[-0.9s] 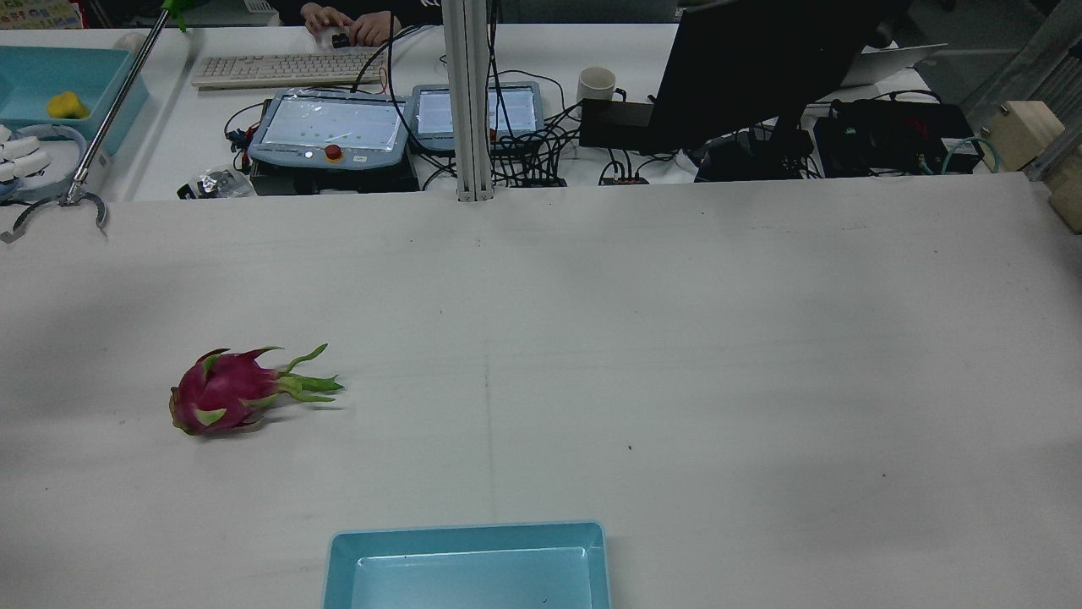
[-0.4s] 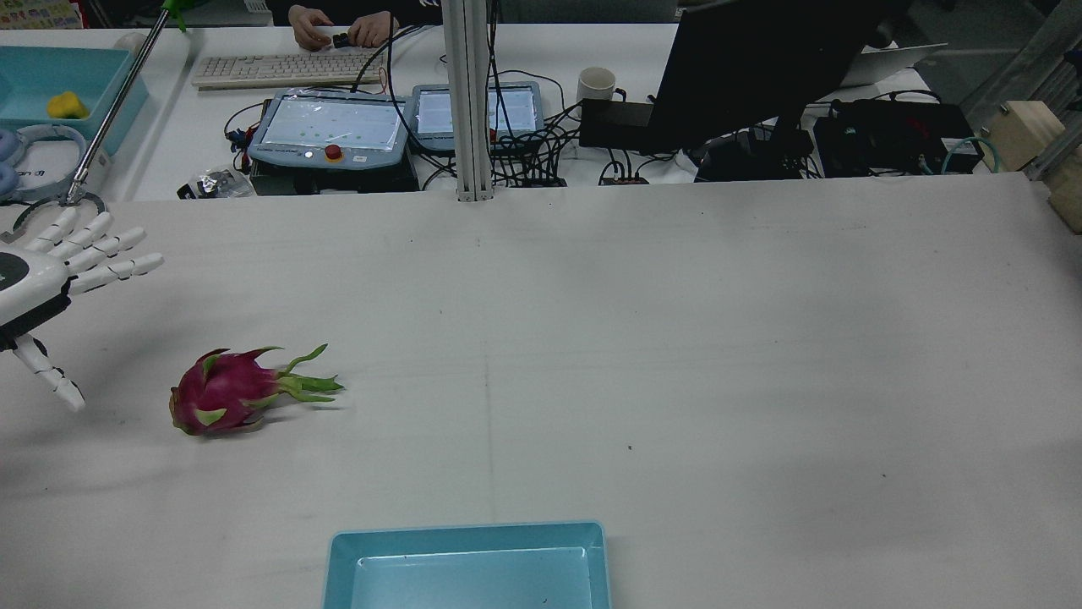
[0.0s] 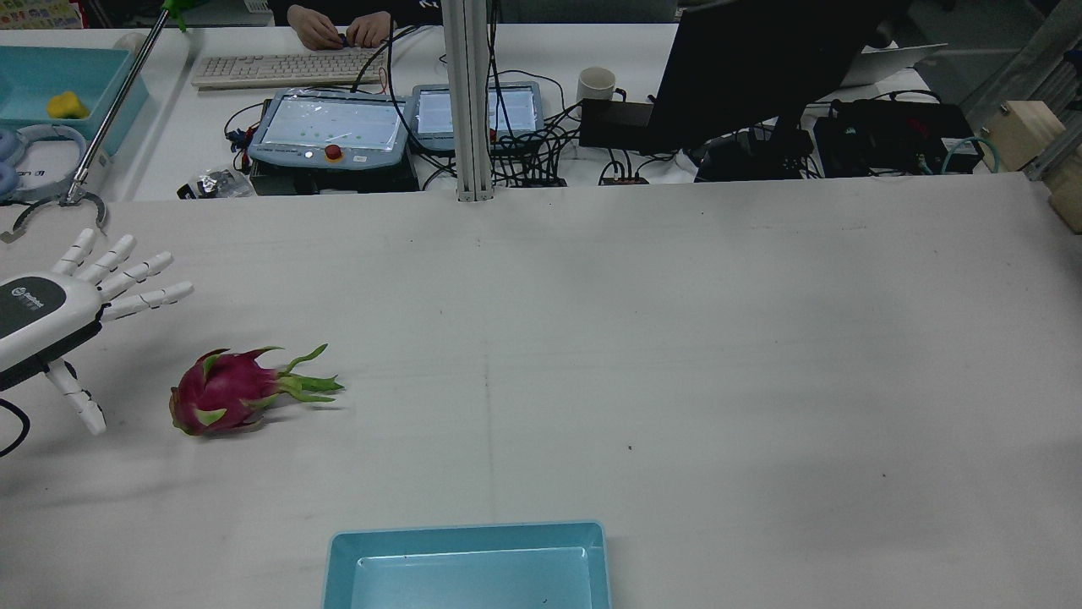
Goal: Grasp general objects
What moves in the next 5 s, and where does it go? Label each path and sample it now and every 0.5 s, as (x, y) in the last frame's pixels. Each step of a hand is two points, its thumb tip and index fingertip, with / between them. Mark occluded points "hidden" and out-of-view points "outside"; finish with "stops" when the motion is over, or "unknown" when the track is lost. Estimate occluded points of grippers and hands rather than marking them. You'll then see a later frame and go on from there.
pink dragon fruit: (237, 389) (237, 389) (238, 392) (240, 395) (243, 395) (267, 383) (318, 391) (360, 448) (385, 528) (406, 587) (416, 595)
white five-fingered robot hand: (100, 430)/(193, 288) (170, 453)/(253, 319) (196, 463)/(274, 331) (196, 464)/(257, 343) (200, 462)/(244, 350) (233, 445)/(274, 339) (279, 448)/(335, 344) (303, 495)/(383, 400) (310, 562)/(414, 483) (317, 607)/(452, 540) (325, 607)/(492, 541)

